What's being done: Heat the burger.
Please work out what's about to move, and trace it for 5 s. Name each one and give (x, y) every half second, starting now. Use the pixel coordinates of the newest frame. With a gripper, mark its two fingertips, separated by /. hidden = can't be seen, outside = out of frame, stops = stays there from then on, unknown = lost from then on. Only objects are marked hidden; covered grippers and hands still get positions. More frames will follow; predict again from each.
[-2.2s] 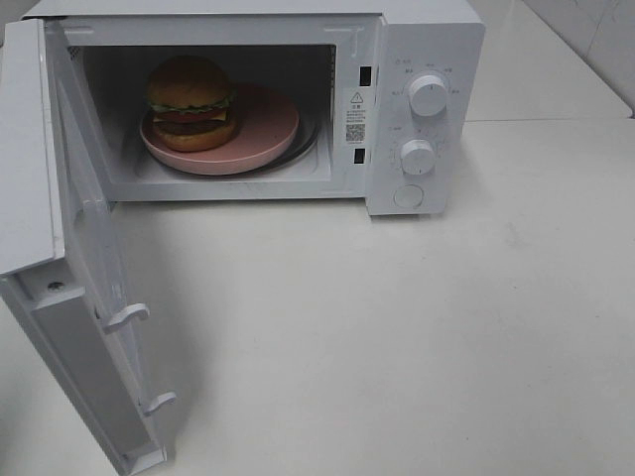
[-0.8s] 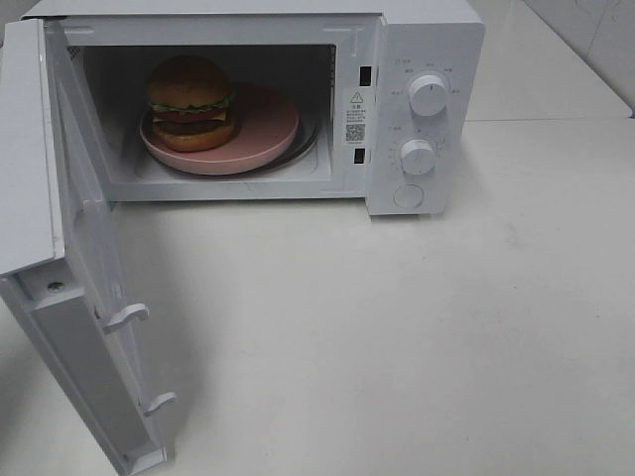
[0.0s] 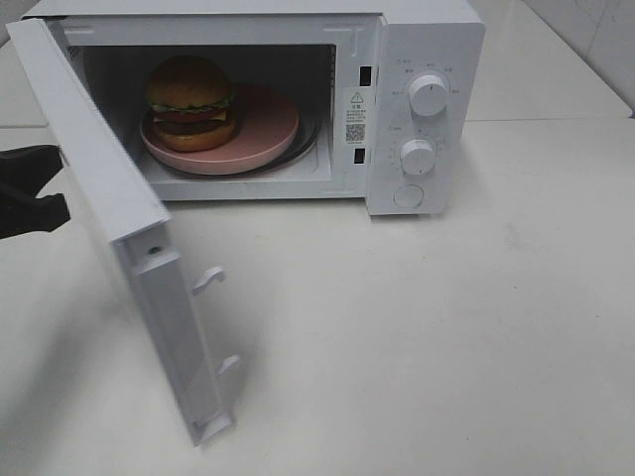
white microwave door: (123, 216) (202, 161) (209, 129) (210, 122) stops
left gripper: (59, 161)/(54, 152) (152, 129)/(145, 120) (223, 104)/(214, 98) (286, 109)/(270, 101) (316, 107)/(301, 99) (290, 146)/(275, 137) (253, 208)/(238, 198) (148, 202)/(131, 191) outside outside outside

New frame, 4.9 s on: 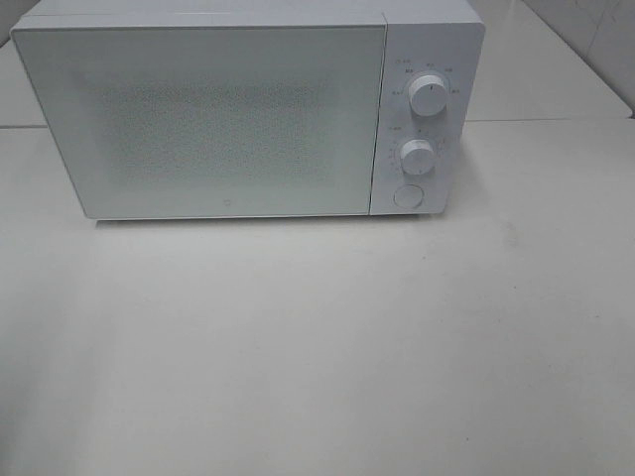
right gripper: outside outside outside outside outside outside outside outside outside (570, 119)/(609, 115) (544, 135)/(607, 145)

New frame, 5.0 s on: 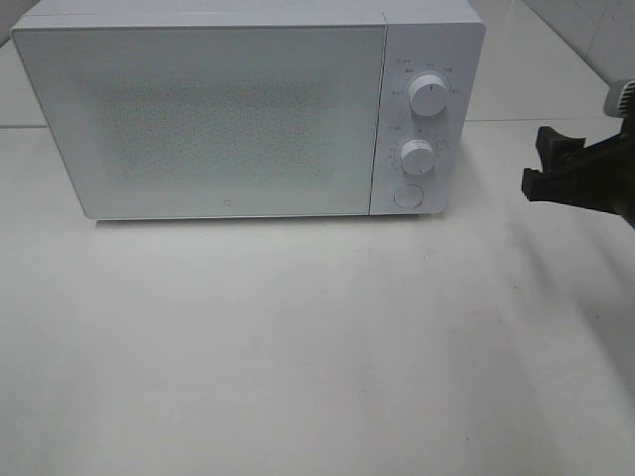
right gripper: (544, 135)/(607, 145) (466, 160)/(536, 169) (413, 169)/(478, 178) (409, 169)/(473, 178) (410, 171)/(473, 180) (399, 154)/(460, 161) (386, 156)/(448, 160) (377, 159)/(441, 161) (377, 156)/(441, 158) (387, 153)/(439, 156) (399, 153)/(435, 156)

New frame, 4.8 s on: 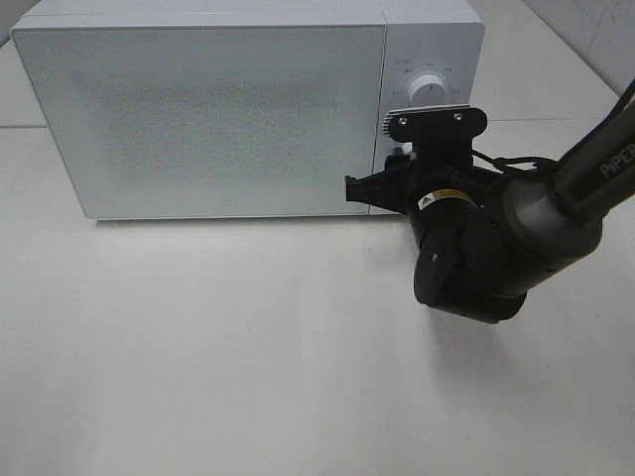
right gripper: (399, 154)/(435, 156) (399, 153)/(435, 157) (403, 149)/(432, 163) (410, 143)/(424, 170) (415, 140)/(418, 174) (414, 140)/(418, 174) (411, 134)/(416, 179) (406, 132)/(416, 193) (390, 157)/(404, 205) (373, 180)/(382, 211) outside

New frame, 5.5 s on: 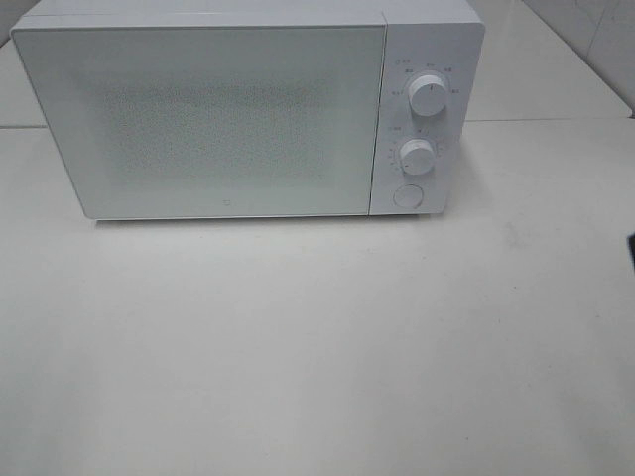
right gripper: outside outside outside outside outside outside outside (580, 80)/(621, 83) (546, 112)/(596, 116) (488, 164)/(553, 171) (449, 197)/(520, 204)

